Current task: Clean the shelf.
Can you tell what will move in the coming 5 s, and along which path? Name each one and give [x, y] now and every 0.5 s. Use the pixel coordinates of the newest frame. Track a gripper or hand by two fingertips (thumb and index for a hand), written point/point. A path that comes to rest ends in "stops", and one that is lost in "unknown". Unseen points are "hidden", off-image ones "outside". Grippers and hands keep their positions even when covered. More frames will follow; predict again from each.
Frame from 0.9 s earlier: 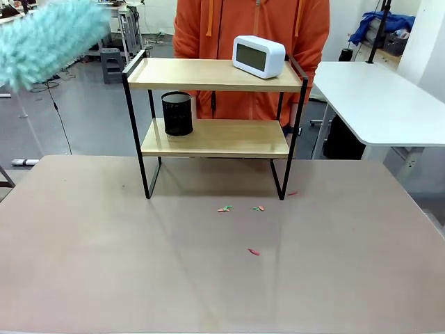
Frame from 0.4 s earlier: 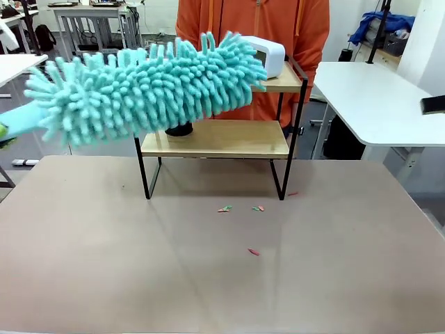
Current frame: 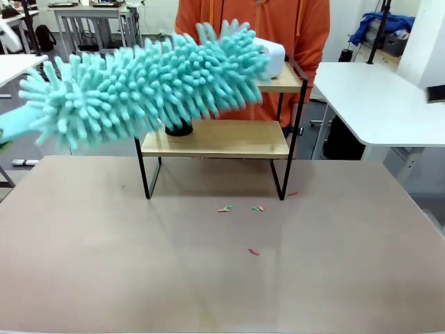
turquoise microfiber duster: [117, 93] [188, 196] [191, 182] [189, 177] [189, 178] [191, 179] [195, 177] [289, 74] [412, 11] [420, 82] [411, 125]
hand on the right: [289, 139]/[289, 152] [289, 139]/[289, 152] outside outside outside outside outside [291, 142]/[291, 154] [291, 142]/[291, 154] [291, 141]/[292, 152] [343, 119]/[334, 136]
robot's left gripper: outside/[3, 149] [24, 193]/[34, 196] [37, 174]/[46, 178] [37, 170]/[47, 175] [39, 171]/[48, 175] [42, 170]/[51, 174] [22, 134]/[76, 163] outside/[6, 86] outside/[21, 78] outside/[17, 79] outside/[16, 79]
robot's right gripper: [421, 95]/outside [317, 89]/[327, 45] [288, 178]/[290, 153] [281, 207]/[282, 195] [279, 211]/[280, 207] [280, 211]/[280, 209] [282, 208]/[282, 205] [325, 157]/[328, 152] outside outside [430, 147]/[432, 139]

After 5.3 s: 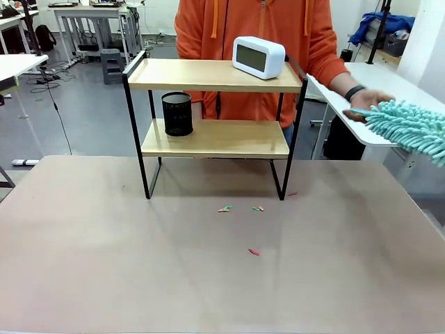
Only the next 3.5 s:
turquoise microfiber duster: [412, 128] [408, 123] [403, 122] [380, 91] [321, 42] [264, 35] [251, 30] [252, 29]
hand on the right: [394, 98]/[376, 121] [372, 105]/[363, 115] [368, 104]/[360, 114] [347, 93]/[344, 103] [301, 83]/[303, 90] [264, 89]/[259, 95] [255, 89]/[248, 95] [254, 88]/[248, 95]
robot's left gripper: outside/[16, 79] outside/[16, 79] outside/[16, 79] outside/[18, 81] [51, 119]/[77, 151] [65, 126]/[87, 157] stops
robot's right gripper: [432, 144]/[434, 136] [431, 144]/[433, 136] [430, 151]/[435, 129] [428, 162]/[439, 118] [372, 149]/[383, 103] [357, 150]/[368, 103] [361, 148]/[373, 102] [361, 149]/[372, 102]

